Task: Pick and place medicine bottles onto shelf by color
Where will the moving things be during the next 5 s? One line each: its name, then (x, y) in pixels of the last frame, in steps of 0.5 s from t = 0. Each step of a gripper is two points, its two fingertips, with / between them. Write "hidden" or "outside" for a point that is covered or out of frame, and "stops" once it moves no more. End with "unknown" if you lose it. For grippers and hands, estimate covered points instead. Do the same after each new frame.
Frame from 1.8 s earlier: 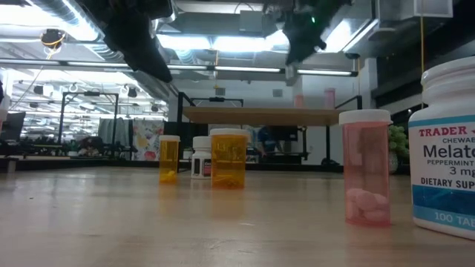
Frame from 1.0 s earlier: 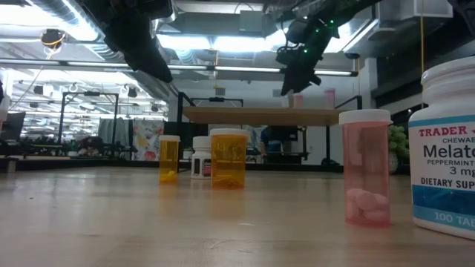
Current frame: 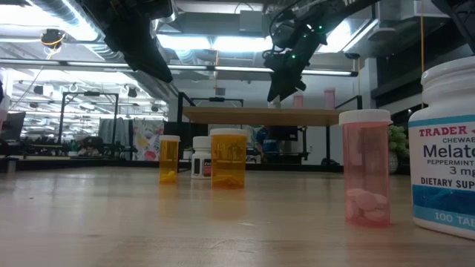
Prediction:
robot's left gripper: (171, 78)/(169, 73) (171, 78)/(169, 73) (171, 78)/(169, 73) (171, 78)/(169, 73) (91, 60)/(84, 45) outside outside outside outside outside outside
robot's right gripper: (268, 101)/(273, 103) (268, 101)/(274, 103) (260, 81)/(266, 85) (279, 17)/(280, 31) outside/(299, 10) (336, 7)/(325, 29) (342, 21)/(332, 43) (349, 12)/(337, 36) (351, 8)/(335, 33) stops

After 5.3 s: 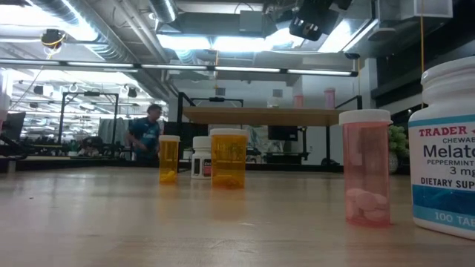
robot's left gripper: outside outside outside outside (14, 13)/(8, 7) outside (9, 33)/outside (1, 68)/outside (3, 99)/outside outside outside
robot's right gripper: (343, 8)/(328, 32) (362, 9)/(345, 33) (367, 9)/(350, 33) (366, 9)/(348, 33) (366, 9)/(348, 33) (364, 9)/(347, 33) (368, 9)/(350, 33) stops

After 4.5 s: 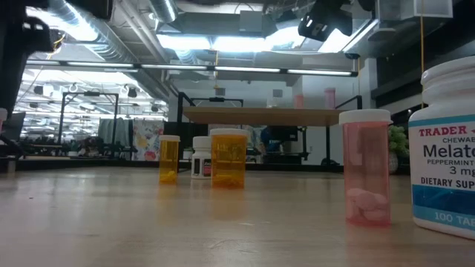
pink pill bottle: (0, 126) (0, 127) (0, 127) (79, 101) (177, 68) (211, 57) (213, 78) (199, 88) (202, 90) stops
robot's left gripper: outside outside outside (68, 92)/(60, 85) (183, 54)/(186, 48) (212, 50)/(217, 46) (211, 79)/(215, 77) (199, 84)/(204, 82) (204, 85)/(208, 83) stops
robot's right gripper: (369, 9)/(350, 33) (369, 9)/(350, 33) (368, 9)/(350, 33) outside outside outside outside (410, 24)/(398, 45) (423, 27)/(409, 49) (439, 11)/(418, 38) (444, 9)/(421, 37)

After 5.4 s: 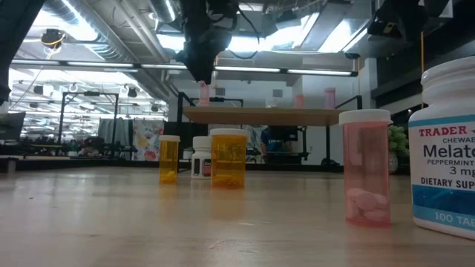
robot's left gripper: (204, 87)/(209, 85) (204, 87)/(209, 85) (209, 86)/(215, 84) (241, 59)/(246, 54) (214, 29)/(214, 17) (193, 67)/(182, 56) (201, 115)/(193, 111) (204, 119)/(198, 116) (208, 123)/(202, 121) (207, 132)/(201, 131) (209, 139)/(202, 138)
robot's right gripper: (439, 13)/(416, 39) (439, 13)/(417, 39) (441, 14)/(418, 40) (440, 14)/(420, 40) (436, 13)/(417, 39) (416, 1)/(399, 30) (405, 10)/(390, 35) stops

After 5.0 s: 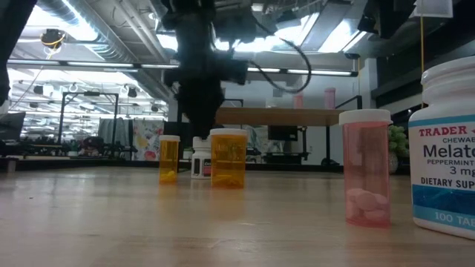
white bottle with dark label: (203, 157) (203, 156) (215, 133) (246, 65) (220, 79) (208, 92) (207, 97) stops
robot's left gripper: (209, 139)/(202, 138) (206, 145)/(200, 145) (215, 121)/(211, 121) (249, 44)/(250, 44) (219, 69)/(222, 68) (209, 93)/(212, 91) (206, 98)/(208, 97) (207, 97)/(211, 96) (216, 58)/(221, 54) (208, 18)/(203, 1) (149, 30)/(139, 13)
robot's right gripper: (402, 12)/(388, 36) (403, 12)/(388, 37) (404, 12)/(390, 37) (406, 13)/(391, 37) (406, 13)/(391, 37) (406, 12)/(391, 37) (406, 12)/(391, 37) (406, 12)/(391, 37) (406, 12)/(391, 37) (407, 13)/(392, 37) outside/(421, 22)

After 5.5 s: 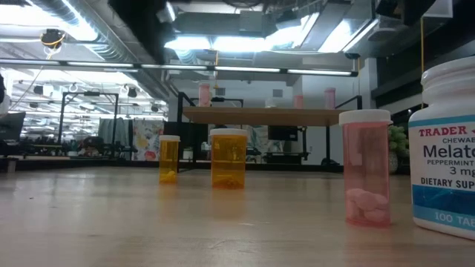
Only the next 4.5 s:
slim orange pill bottle: (168, 159) (168, 159) (168, 159) (168, 159) (168, 157) (168, 156) (180, 137) (243, 53) (229, 81) (224, 96)
robot's left gripper: (162, 64)/(155, 55) (174, 108)/(169, 103) (182, 120)/(174, 114) (182, 127)/(175, 123) (175, 147)/(167, 146) (173, 150)/(166, 150) (181, 128)/(178, 127) (244, 46)/(244, 45) (234, 81)/(236, 80) (223, 92)/(225, 91)

